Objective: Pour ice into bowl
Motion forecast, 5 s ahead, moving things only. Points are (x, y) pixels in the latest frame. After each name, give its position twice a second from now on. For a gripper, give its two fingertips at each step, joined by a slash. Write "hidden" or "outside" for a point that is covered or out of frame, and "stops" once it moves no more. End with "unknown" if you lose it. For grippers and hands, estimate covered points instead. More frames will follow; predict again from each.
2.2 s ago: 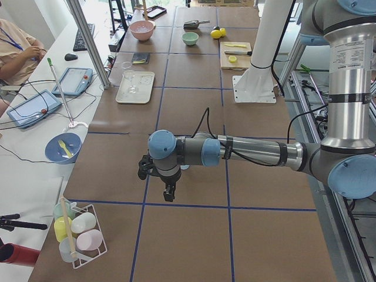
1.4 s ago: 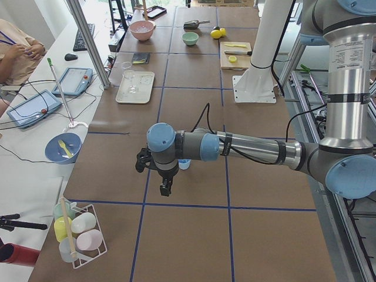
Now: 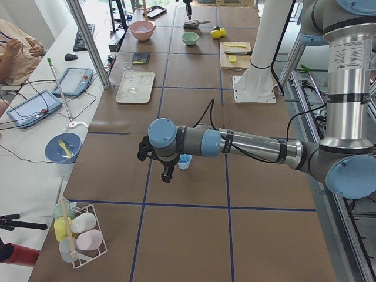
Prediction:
green bowl: (190, 39) (190, 39) (189, 39) (189, 39) (188, 39) (187, 54) (188, 70) (188, 82) (189, 94) stops
robot's left gripper: (170, 177)/(176, 158) (170, 177)/(176, 157) (170, 176)/(176, 156) (170, 175)/(176, 155) (170, 175)/(176, 155) (168, 173)/(175, 154) (166, 172)/(174, 153) (164, 170)/(173, 151) (163, 169)/(172, 151) (160, 167)/(170, 149) (158, 157)/(169, 140)
robot's right gripper: (191, 21)/(189, 17) (189, 33)/(189, 29) (191, 38)/(191, 34) (191, 38)/(191, 37) (190, 37)/(190, 37) (188, 50)/(188, 50) (193, 72)/(194, 71) (194, 89)/(194, 88) (194, 91)/(195, 90) (190, 89)/(196, 84) (184, 65)/(190, 62)

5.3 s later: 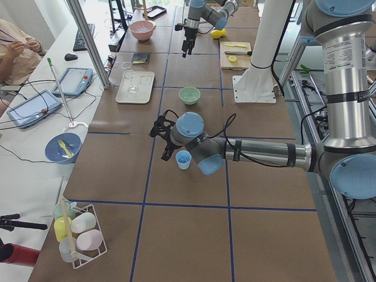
robot's left gripper: (164, 155)/(173, 139) (175, 159)/(180, 142) (184, 166)/(186, 149) (192, 166)/(194, 150) (195, 167)/(197, 151) (192, 167)/(193, 152) (191, 167)/(192, 152) (186, 169)/(187, 154) (183, 170)/(184, 156) (181, 170)/(181, 155) (178, 170)/(178, 156)

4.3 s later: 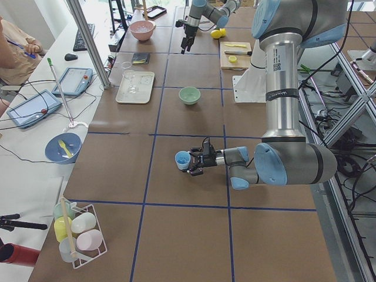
light blue cup: (183, 160) (182, 158) (181, 156) (180, 149) (180, 121) (182, 105) (188, 100) (187, 96) (186, 94) stops
robot's left gripper: (182, 170)/(183, 156) (178, 169)/(179, 155) (177, 170)/(177, 157) (175, 156)/(177, 146) (172, 121)/(177, 115) (175, 105)/(180, 103) (181, 101)/(186, 101) (181, 93)/(186, 97) (179, 90)/(183, 99) (180, 88)/(182, 99) (180, 86)/(182, 97)

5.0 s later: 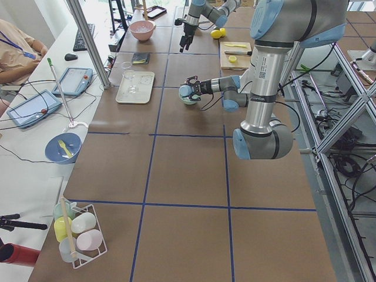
light blue cup: (186, 91) (186, 99) (186, 106) (186, 119) (186, 132) (187, 144) (186, 154) (184, 157) (182, 157) stops
robot's left gripper: (180, 86)/(182, 97) (180, 82)/(183, 93) (179, 100)/(183, 108) (180, 123)/(184, 124) (181, 138)/(183, 132) (182, 153)/(184, 143) (181, 163)/(183, 153) (180, 165)/(182, 155) (176, 162)/(178, 152) (175, 165)/(177, 155) (175, 167)/(177, 158)

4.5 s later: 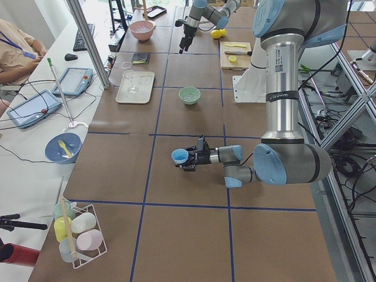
robot's left gripper: (175, 165)/(177, 155) (175, 167)/(177, 157) (176, 169)/(178, 157) (179, 174)/(182, 160) (186, 174)/(190, 160) (198, 180)/(205, 165) (207, 185)/(216, 170) (193, 185)/(204, 172) (167, 185)/(180, 172) (155, 178)/(169, 166) (156, 178)/(169, 166)
robot's right gripper: (181, 54)/(186, 52) (182, 55)/(187, 52) (182, 55)/(187, 52) (182, 55)/(187, 52) (182, 55)/(187, 52) (182, 55)/(187, 52) (184, 56)/(188, 54) (188, 60)/(192, 57) (192, 73)/(196, 69) (190, 89)/(194, 84) (190, 94)/(194, 89)

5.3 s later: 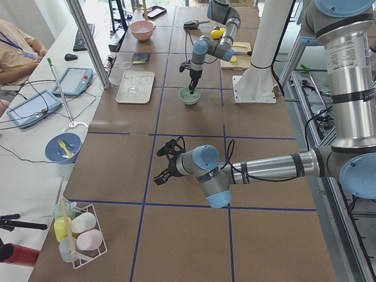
green bowl: (189, 95) (187, 88) (188, 74) (189, 59) (190, 44) (191, 40) stops
ice cubes: (189, 98) (187, 91) (188, 77) (189, 62) (190, 47) (191, 42) stops
robot's left gripper: (156, 179)/(170, 166) (158, 182)/(171, 168) (161, 192)/(172, 177) (156, 192)/(165, 176) (148, 182)/(157, 165) (145, 174)/(152, 157) (144, 172)/(151, 155) (143, 170)/(151, 152) (143, 169)/(151, 151) (142, 170)/(150, 153) (141, 187)/(152, 170)
robot's right gripper: (193, 94)/(194, 91) (192, 88)/(192, 87) (192, 64)/(192, 64) (192, 50)/(192, 50) (191, 41)/(191, 41) (193, 35)/(193, 34) (194, 37)/(194, 37) (194, 39)/(194, 38) (194, 40)/(194, 39) (189, 29)/(190, 27) (185, 18)/(186, 15)

